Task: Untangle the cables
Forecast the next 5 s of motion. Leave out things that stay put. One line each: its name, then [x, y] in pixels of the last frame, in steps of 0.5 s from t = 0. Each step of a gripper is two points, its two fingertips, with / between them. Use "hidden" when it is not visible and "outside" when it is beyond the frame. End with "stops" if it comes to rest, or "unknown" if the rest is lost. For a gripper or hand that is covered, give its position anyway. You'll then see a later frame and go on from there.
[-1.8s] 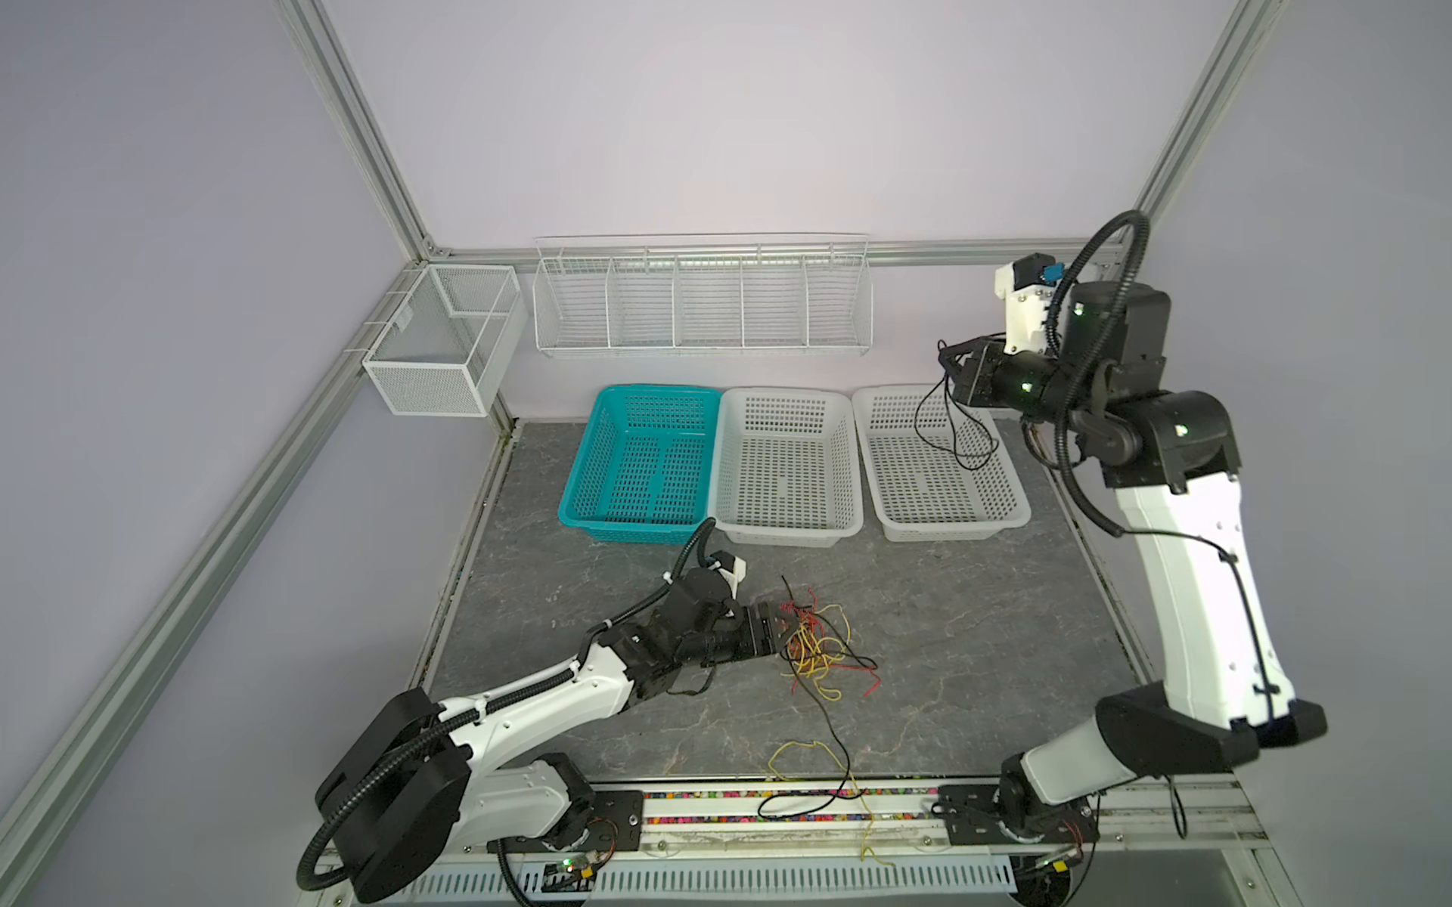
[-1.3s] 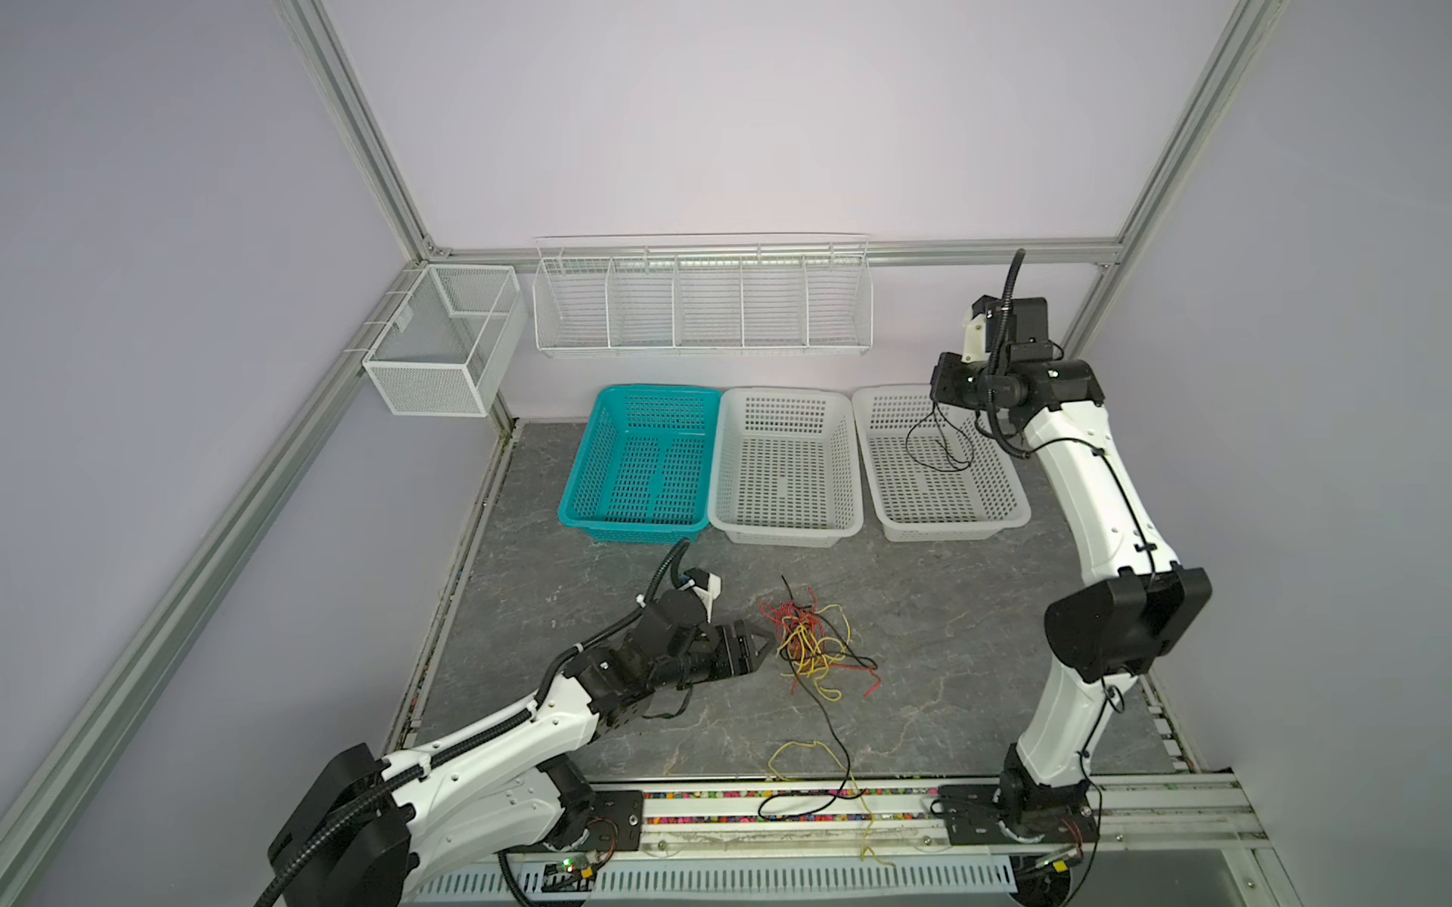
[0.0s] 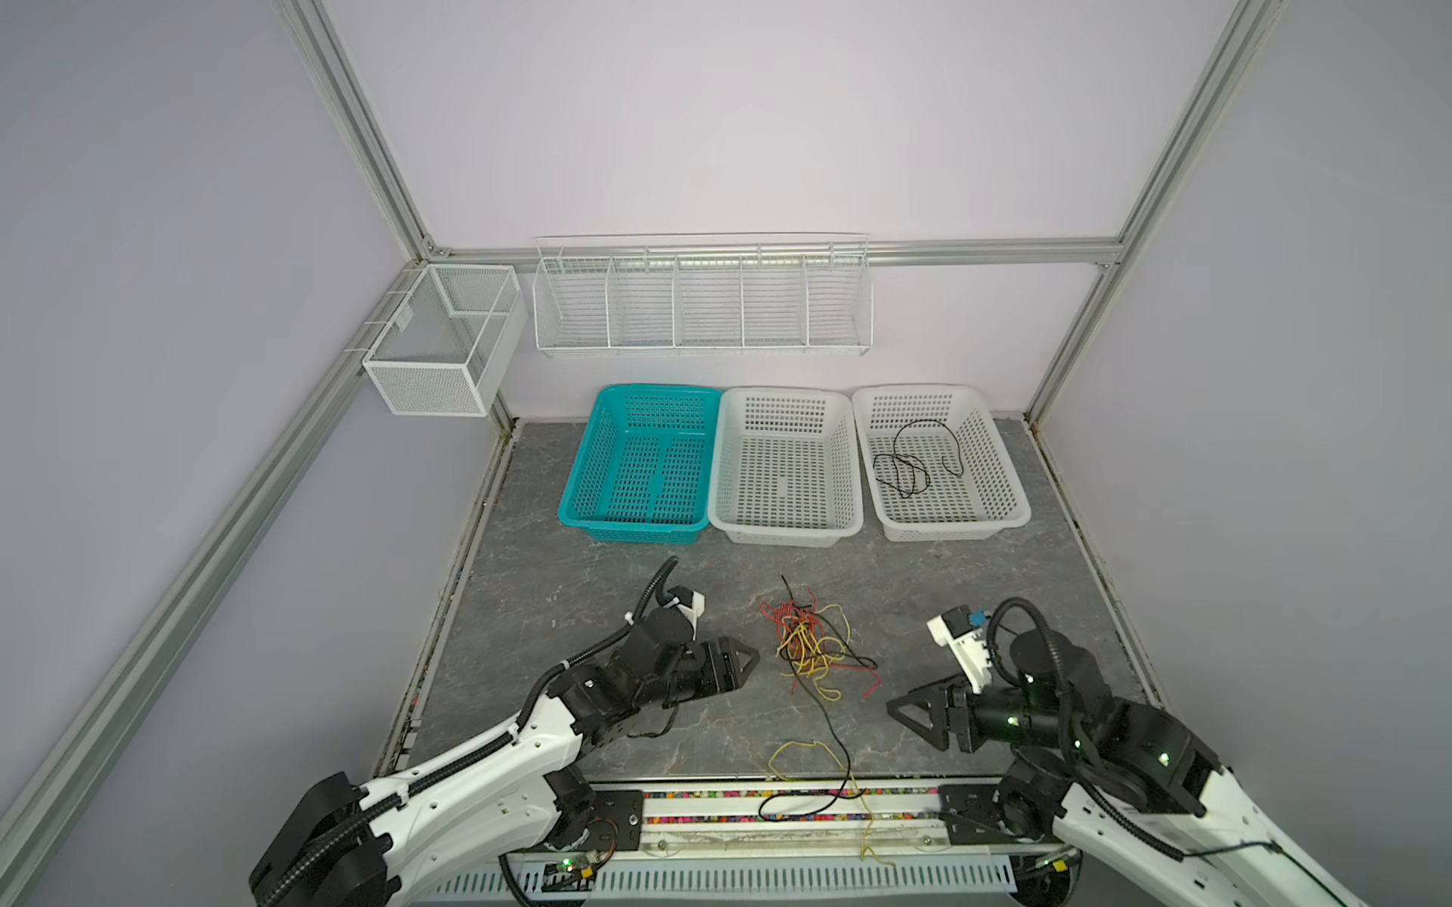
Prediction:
black cable: [808, 721] [808, 721] [807, 721] [805, 699] [813, 587] [896, 468] [918, 454] [921, 467] [919, 481] stops
black cable: [826, 644] [826, 644] [825, 645] [820, 651] [812, 666] stops
red cable: [799, 624] [799, 624] [798, 624] [793, 631] [786, 648] stops
red cable: [826, 646] [826, 646] [824, 647] [816, 655] [815, 676] stops
left gripper: [758, 651]/[753, 669] [757, 653]/[753, 672] [754, 655]/[750, 673] [748, 655]/[744, 673] [747, 655]/[744, 673] [746, 655]/[744, 673] [747, 656]/[745, 674] [748, 657]/[746, 675] [753, 662]/[749, 680] [783, 723]/[778, 746] [789, 735]/[780, 757]
right gripper: [887, 703]/[889, 714] [856, 734]/[861, 746] [815, 729]/[821, 740] [794, 653]/[798, 662] [815, 530]/[817, 539] [912, 410]/[914, 419] [936, 388]/[937, 397] [937, 392]/[937, 401] [926, 408]/[923, 429] [919, 499]/[926, 522] [926, 506]/[932, 528]

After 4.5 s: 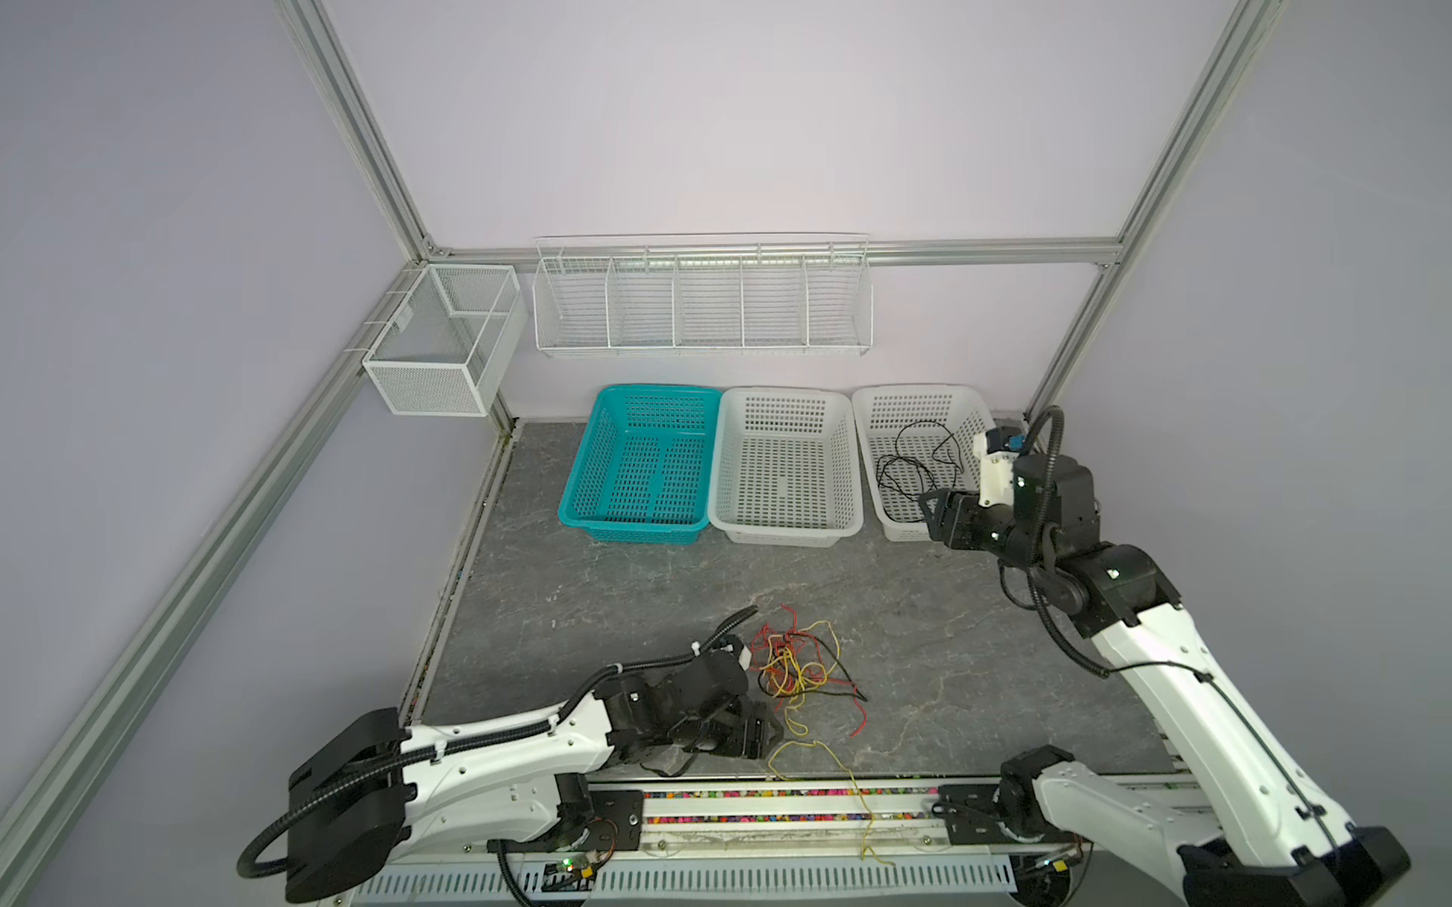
yellow cable: [828, 787] [828, 782] [830, 775] [835, 749] [835, 663] [735, 470] [667, 442] [654, 455] [642, 463] stops
left gripper: [783, 723]/[778, 746] [789, 735]/[780, 757] [789, 738]/[782, 754] [784, 732]/[778, 745] [764, 659]/[762, 668] [682, 487]/[681, 496] [640, 451]/[635, 460] [637, 459]/[632, 475] [644, 505]/[642, 523] [662, 558]/[660, 576] [674, 563]/[672, 581]
right gripper: [919, 499]/[926, 522] [926, 506]/[932, 528] [924, 509]/[932, 532] [923, 511]/[932, 534] [921, 518]/[930, 541] [919, 527]/[929, 551] [903, 556]/[921, 587] [882, 628]/[902, 657] [838, 680]/[856, 704] [811, 686]/[829, 708] [797, 683]/[814, 703]

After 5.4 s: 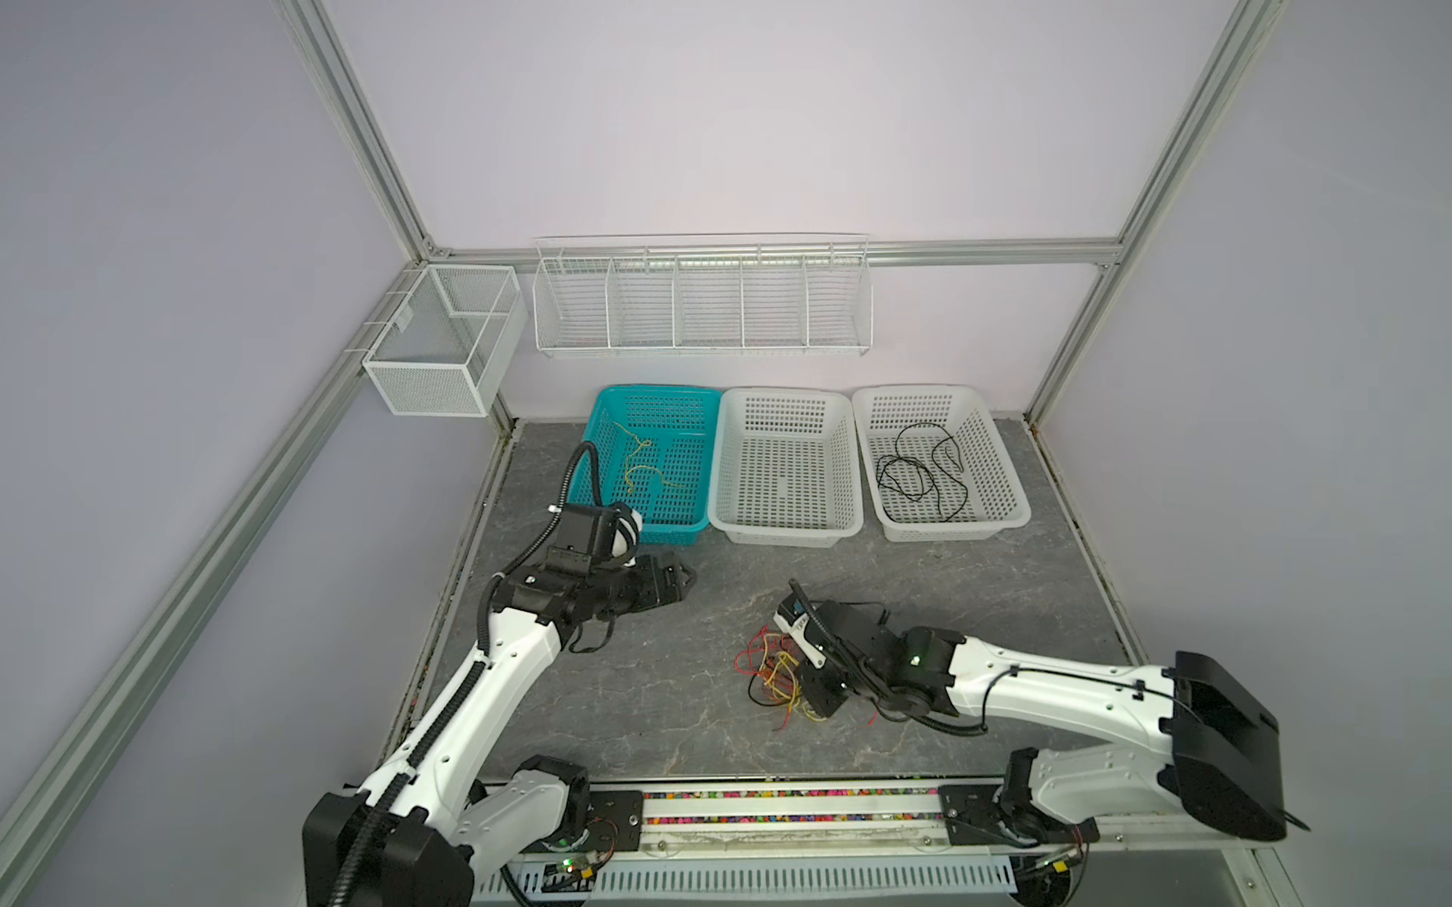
black cable: [799, 673] [786, 654] [779, 644] [783, 630] [805, 608] [808, 609] [801, 608] [795, 608] [768, 608] [715, 558] [758, 502]
yellow cable: [789, 676] [775, 656] [775, 642] [783, 623] [807, 597] [817, 595] [810, 592] [804, 592] [805, 592] stops
red cable: [771, 655] [762, 645] [760, 637] [767, 618] [790, 591] [795, 591] [787, 587] [779, 587] [783, 591] [794, 603] [794, 608]
red cable: [805, 683] [789, 665] [780, 653] [783, 632] [805, 607] [810, 607] [808, 608] [801, 608] [801, 609] [805, 624] [809, 626]
left gripper: [692, 574]/[690, 592] [735, 624]/[734, 642] [756, 642]/[755, 659] [750, 643]/[747, 657] [731, 629]/[727, 643] [762, 624]/[756, 641] [760, 612]/[755, 630] [764, 614]/[762, 624] [733, 599]/[732, 608] [672, 562]/[669, 571] [721, 483]/[720, 492]
right gripper: [799, 685]/[812, 703] [790, 651]/[801, 669] [789, 632]/[799, 647] [803, 613]/[809, 624] [835, 593]/[839, 604] [845, 593]/[847, 602] [842, 592]/[844, 601] [838, 594]/[840, 603] [843, 591]/[845, 600] [835, 594]/[837, 605] [838, 587]/[847, 611]

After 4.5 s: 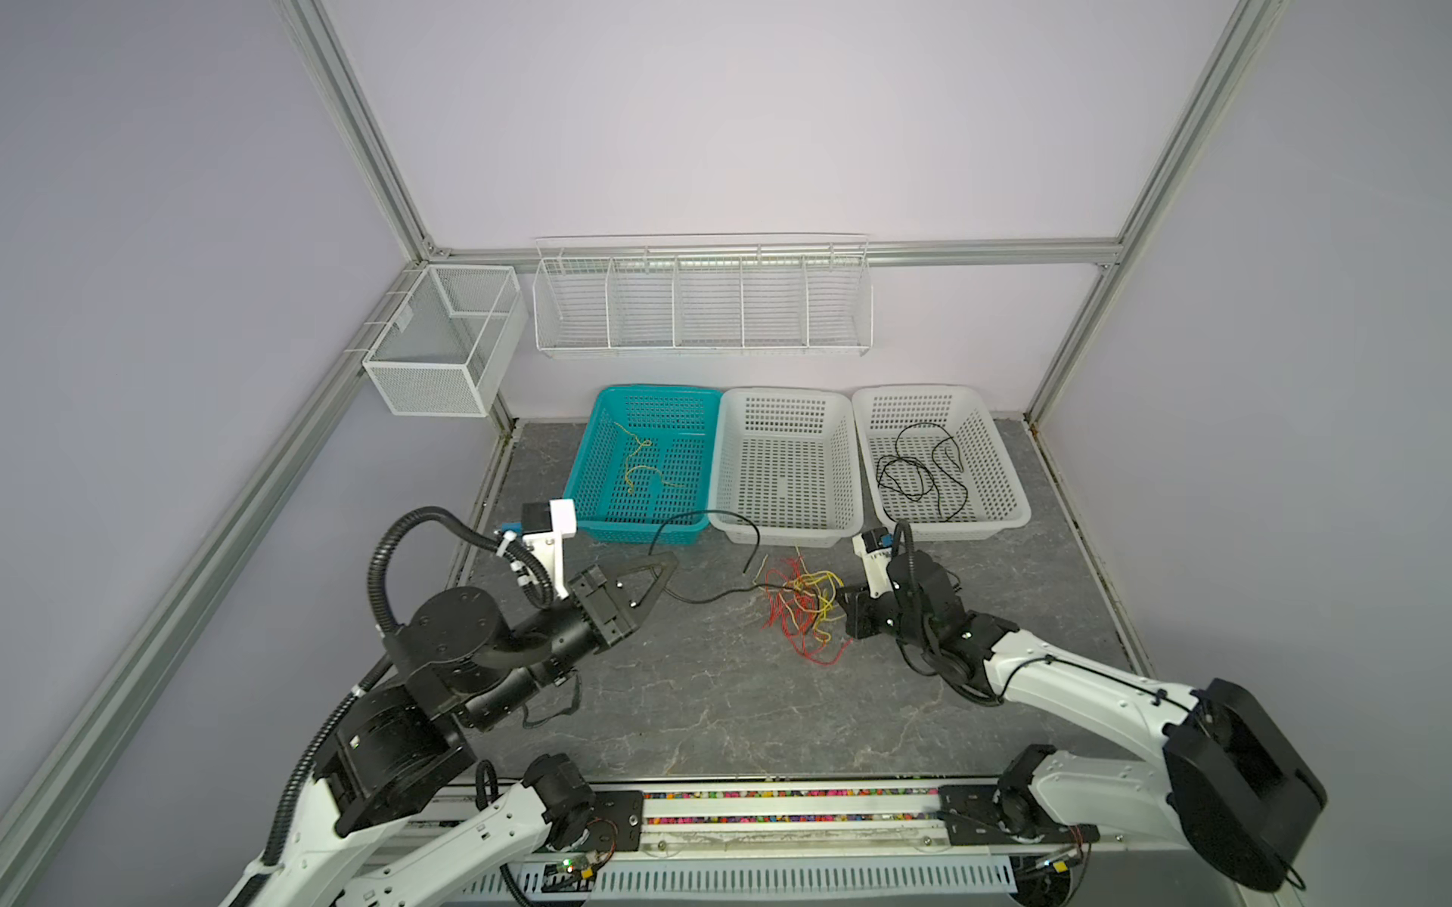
black cable: [715, 558] [758, 502] [801, 447] [876, 411] [903, 402] [912, 404] [930, 431] [929, 460] [925, 478] stops
left gripper: [672, 562]/[669, 571] [721, 483]/[720, 492] [771, 404]/[771, 413] [863, 320]/[863, 329] [897, 310]/[898, 320] [910, 329]/[912, 338] [937, 367]/[937, 374] [929, 400]/[926, 415] [918, 394]/[913, 414] [844, 472]/[841, 494] [794, 581]/[794, 603]
right gripper: [835, 594]/[837, 605] [838, 587]/[847, 611] [842, 580]/[858, 617] [920, 566]/[913, 610] [944, 563]/[930, 609] [948, 565]/[932, 610] [955, 565]/[937, 612] [955, 565]/[937, 612] [946, 566]/[931, 614] [871, 582]/[872, 620] [820, 596]/[832, 625]

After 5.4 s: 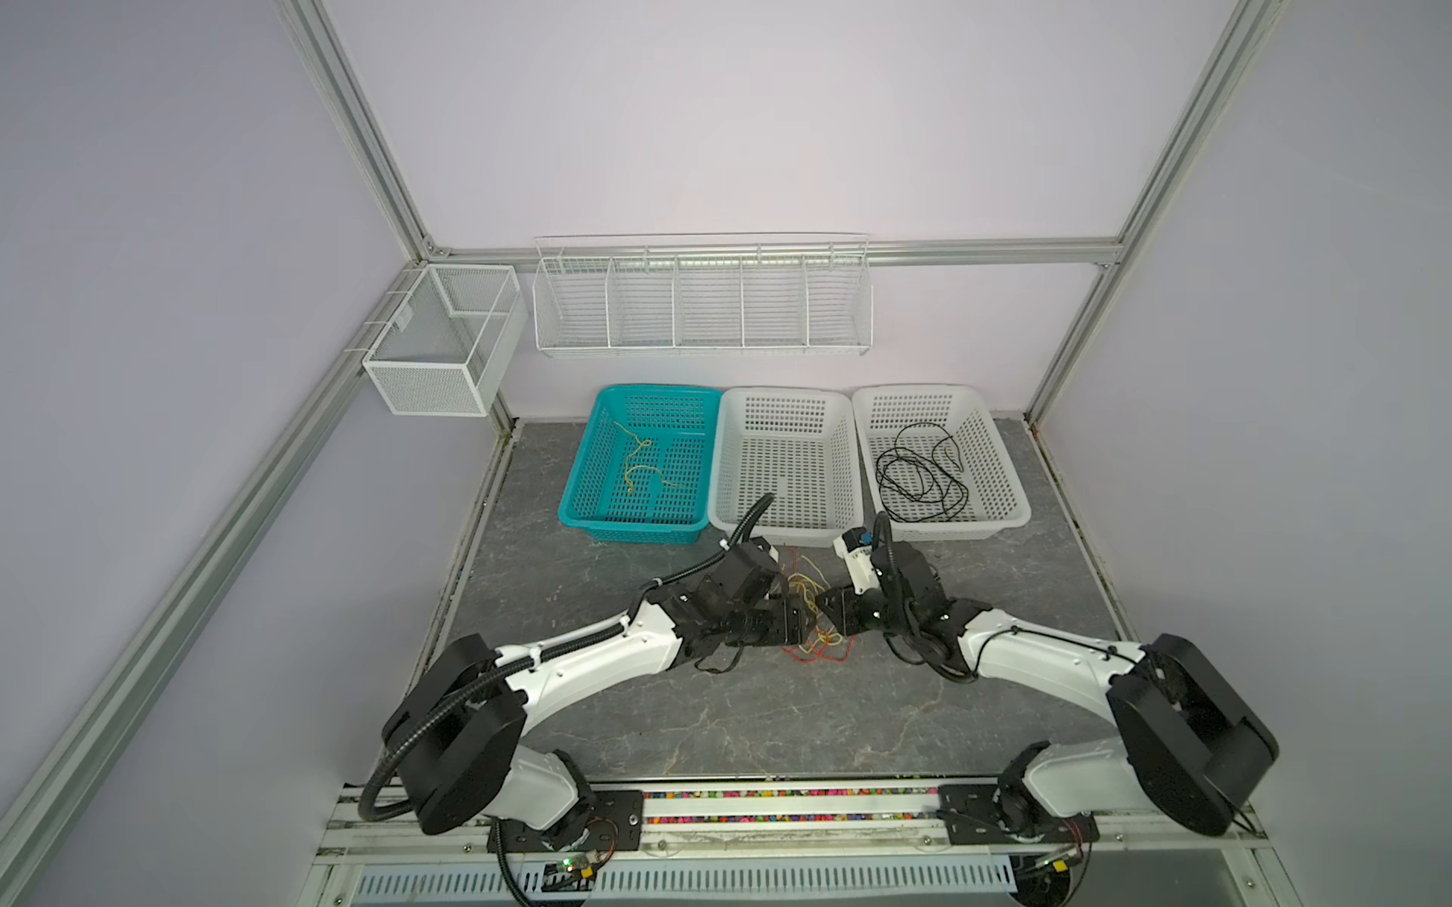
yellow cable: [805, 605] [805, 605] [802, 601] [790, 599] [757, 603] [753, 606] [769, 602] [788, 594] [796, 606] [800, 618] [801, 632]
red cable: [794, 614] [789, 619] [769, 618] [740, 615] [733, 621] [739, 632] [754, 631] [774, 627] stops
red cable: [812, 630] [812, 637] [784, 628] [747, 617] [748, 615] [752, 622] [755, 616] [770, 602] [774, 594] [782, 600] [801, 601]
left gripper: [812, 612]/[810, 630] [805, 619]/[801, 633] [771, 618]/[768, 631] [734, 620]/[732, 634] [717, 637]/[715, 649] [735, 637]/[733, 651] [752, 637]/[748, 652] [765, 634]/[760, 650] [769, 637]/[760, 654] [771, 631]/[764, 649] [770, 622]/[766, 639]
right gripper: [814, 596]/[826, 619] [812, 592]/[817, 603] [842, 586]/[845, 594] [875, 581]/[877, 590] [857, 580]/[859, 600] [827, 586]/[813, 603] [813, 589]/[809, 602] [812, 587]/[815, 596] [819, 583]/[821, 592] [821, 598]/[821, 608] [823, 612]/[823, 621]

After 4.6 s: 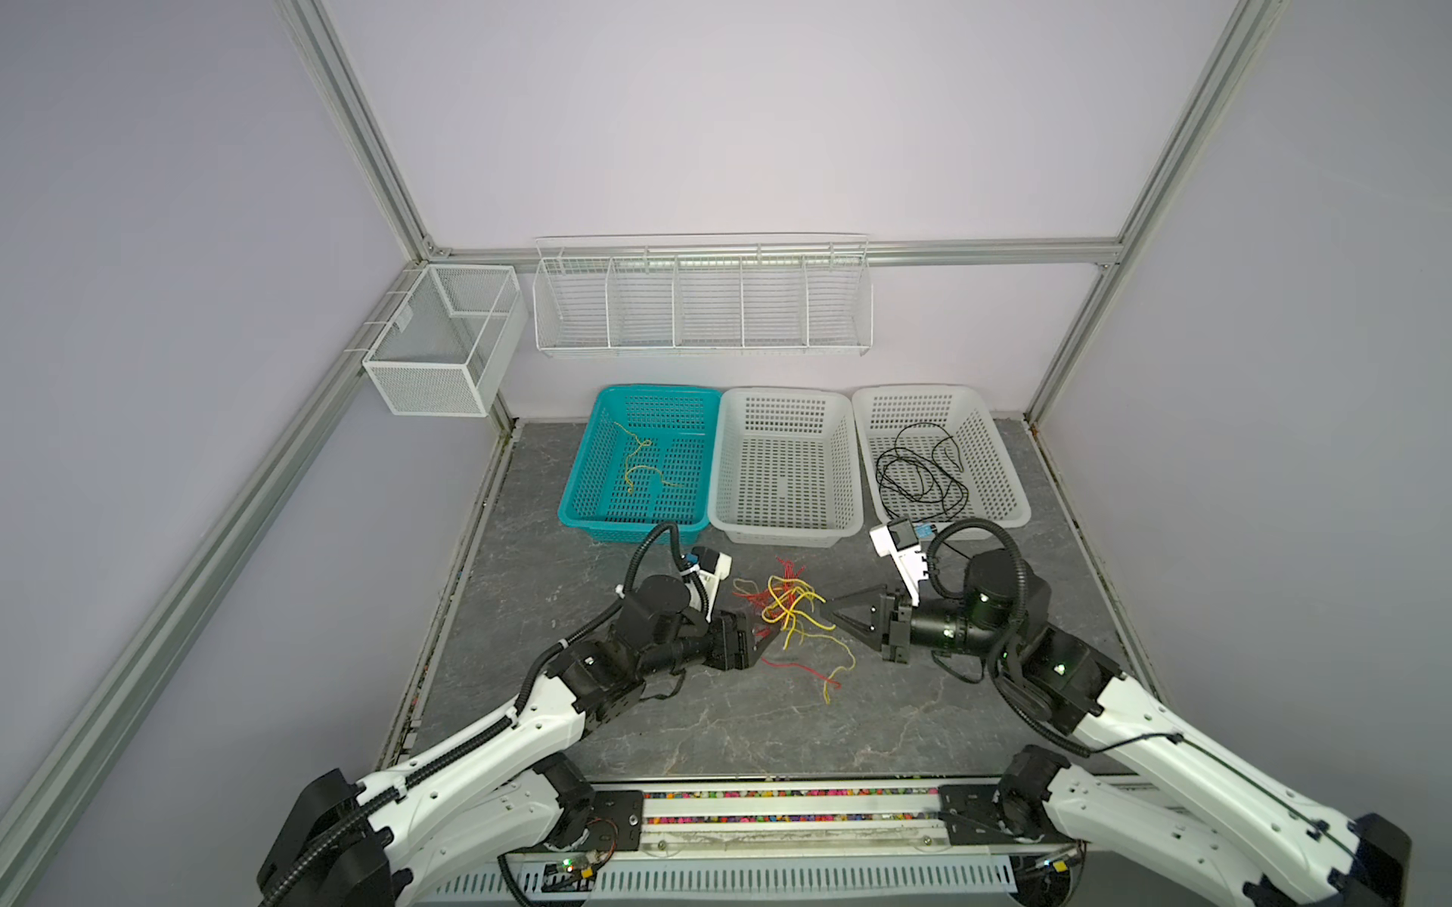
yellow cable: [801, 619] [801, 634] [811, 627] [833, 645] [831, 629] [825, 625] [829, 622] [830, 630] [823, 634] [830, 634] [840, 633]
red cable: [783, 628] [781, 626] [777, 622] [792, 653] [791, 654] [790, 657] [789, 654] [779, 668] [751, 675] [756, 622] [771, 555]
red cable: [783, 601] [804, 601] [811, 602] [825, 624] [820, 614] [812, 609] [815, 604] [804, 618] [806, 614] [818, 626] [831, 643]
left gripper: [771, 630]/[765, 649] [769, 621]/[766, 637] [766, 616]/[761, 629] [753, 620]/[748, 632] [788, 645]/[783, 656] [791, 650]/[787, 659] [786, 645]/[784, 654] [769, 664]/[766, 673] [727, 673]/[724, 682] [733, 621]/[731, 630] [753, 555]/[750, 564]
right gripper: [821, 601]/[821, 610] [823, 614]/[823, 623] [836, 618]/[836, 627] [860, 623]/[860, 632] [863, 620]/[862, 629] [870, 612]/[860, 625] [875, 605]/[871, 616] [894, 600]/[895, 609] [906, 615]/[908, 624] stops

